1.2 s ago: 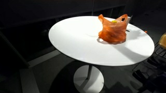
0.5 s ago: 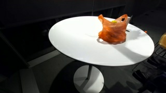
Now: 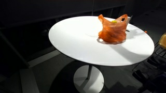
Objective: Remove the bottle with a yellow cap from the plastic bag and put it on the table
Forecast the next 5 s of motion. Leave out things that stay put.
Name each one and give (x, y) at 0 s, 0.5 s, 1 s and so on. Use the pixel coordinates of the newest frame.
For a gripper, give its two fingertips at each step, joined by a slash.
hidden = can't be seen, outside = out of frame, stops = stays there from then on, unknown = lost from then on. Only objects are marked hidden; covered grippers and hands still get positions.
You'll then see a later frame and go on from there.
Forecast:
bottle with yellow cap: (113, 30) (113, 30) (113, 30) (113, 30) (113, 30) (113, 30) (113, 30) (113, 30) (114, 28) (118, 17) (122, 6)
black robot gripper: outside outside outside outside (125, 10)/(129, 9) (120, 14)/(124, 13) (115, 20)/(119, 19) (113, 23)/(117, 22) (113, 23)/(116, 22) outside outside

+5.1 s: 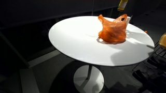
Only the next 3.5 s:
bottle with yellow cap: (123, 3) (123, 11) (122, 20) (119, 23) stops
black robot gripper: outside outside (123, 13)/(126, 12) (119, 16)/(123, 15) (119, 15)/(124, 14) (119, 13)/(125, 12) outside outside

